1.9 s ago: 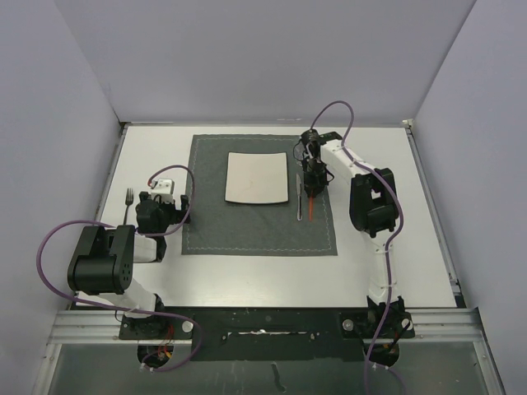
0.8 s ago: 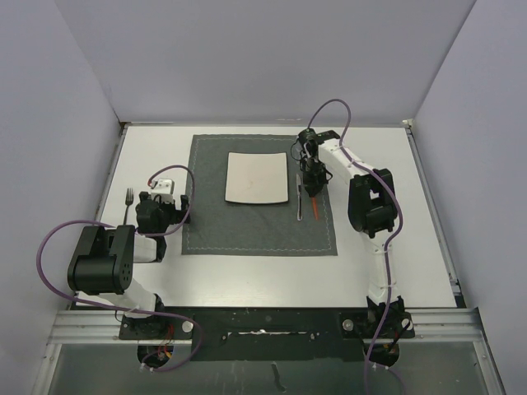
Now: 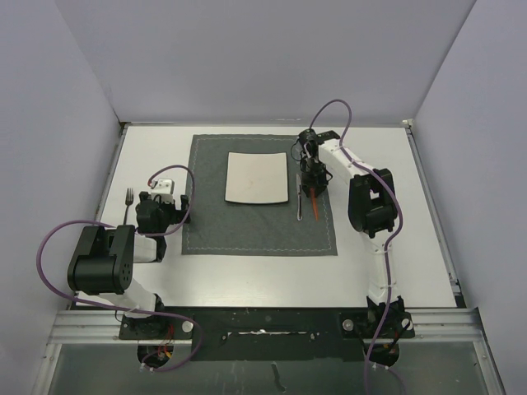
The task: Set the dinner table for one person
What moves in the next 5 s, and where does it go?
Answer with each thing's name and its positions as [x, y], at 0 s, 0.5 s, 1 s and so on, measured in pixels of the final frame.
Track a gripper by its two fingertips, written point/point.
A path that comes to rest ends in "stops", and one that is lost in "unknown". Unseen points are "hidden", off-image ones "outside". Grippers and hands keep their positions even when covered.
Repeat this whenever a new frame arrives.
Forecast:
robot's right gripper: [309, 196]/[315, 196] [310, 201]/[314, 201] [310, 201]/[313, 201] [309, 201]/[315, 201] [308, 199]/[319, 199] [311, 192]/[326, 193] [326, 193]/[330, 193] [323, 169]/[353, 170] [315, 170]/[347, 168] [302, 196]/[334, 190] [308, 202]/[341, 196]

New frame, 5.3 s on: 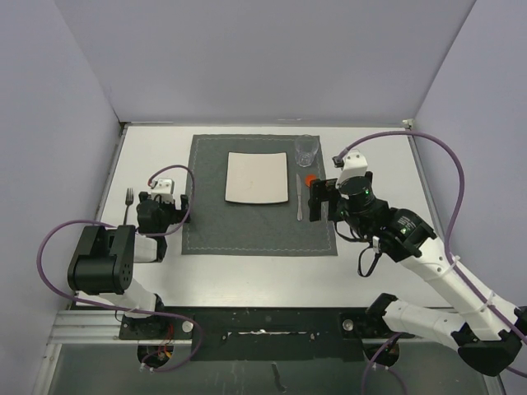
robot's left gripper: [160, 201]/[187, 203] [154, 171]/[184, 172] [145, 154]/[177, 154] [146, 184]/[175, 181] [138, 205]/[165, 199] [147, 209]/[170, 204] [147, 209]/[167, 205] [149, 212]/[168, 209] [153, 213]/[164, 211] [156, 213]/[163, 212] [159, 213]/[160, 213]
robot's right gripper: [309, 202]/[343, 196] [319, 205]/[354, 200] [323, 207]/[358, 203] [329, 209]/[365, 205] [325, 208]/[361, 203] [320, 208]/[354, 202] [318, 208]/[353, 202] [321, 207]/[356, 202] [326, 206]/[361, 201] stops

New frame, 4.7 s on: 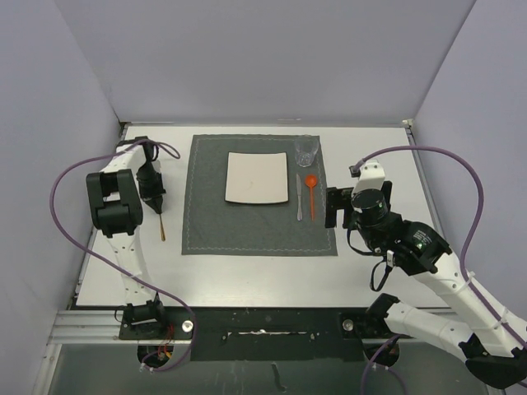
gold fork: [159, 211] [159, 211] [160, 210] [164, 206] [167, 202] [177, 192] [190, 186] [205, 187] [212, 190] [214, 194] [214, 196]
robot's left gripper: [159, 213]/[160, 213] [159, 213]/[160, 213] [158, 214]/[159, 213] [157, 212]/[159, 212] [161, 205]/[163, 205] [177, 192]/[178, 192] [190, 186]/[191, 186] [206, 187]/[207, 187] [213, 189]/[214, 189] [214, 194]/[215, 194] [214, 195]/[215, 195]

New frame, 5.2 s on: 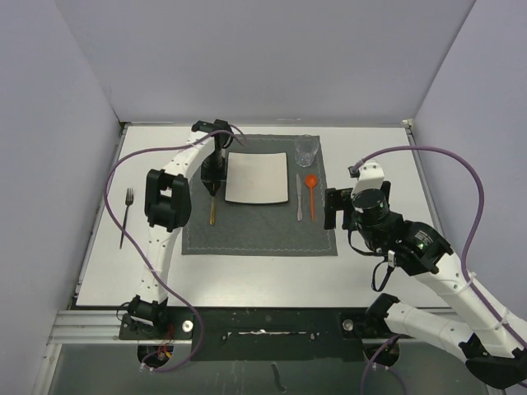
robot's left gripper: [213, 194]/[214, 194] [213, 198]/[214, 198] [213, 198]/[214, 198] [209, 198]/[216, 198] [207, 196]/[218, 196] [208, 184]/[210, 184] [196, 202]/[197, 202] [196, 202]/[197, 201] [200, 166]/[203, 166] [163, 188]/[175, 187] [140, 196]/[155, 196]

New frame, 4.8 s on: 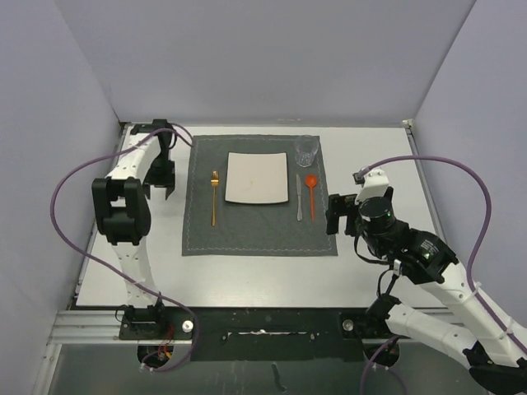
black fork: hidden [126, 216] [126, 216] [126, 216] [126, 216] [126, 216] [127, 214] [131, 211] [134, 205] [144, 192] [169, 188]
robot's left gripper: [150, 198]/[164, 198] [131, 204]/[145, 202] [125, 199]/[137, 196] [118, 208]/[128, 205] [122, 215]/[131, 211] [123, 215]/[131, 212] [132, 213]/[133, 213] [133, 213]/[134, 212] [133, 202]/[134, 201] [146, 189]/[147, 189] [170, 187]/[171, 187]
robot's right gripper: [327, 212]/[361, 207] [318, 218]/[351, 211] [315, 223]/[347, 215] [315, 220]/[347, 213] [317, 219]/[349, 212] [320, 218]/[353, 212] [323, 221]/[356, 214] [326, 220]/[360, 214] stops

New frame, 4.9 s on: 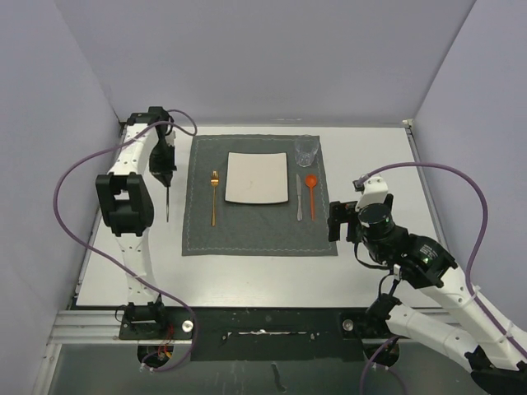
black fork: [167, 188] [184, 188] [194, 191] [199, 193] [201, 195] stops
robot's left gripper: [168, 185]/[169, 185] [184, 185]/[185, 185] [196, 190]/[197, 190] [199, 190]/[201, 190] [201, 190]/[202, 190] [202, 195]/[203, 195] [201, 196]/[203, 196] [194, 196]/[206, 196] [192, 188]/[206, 188] [186, 185]/[187, 185] [187, 190]/[188, 189]

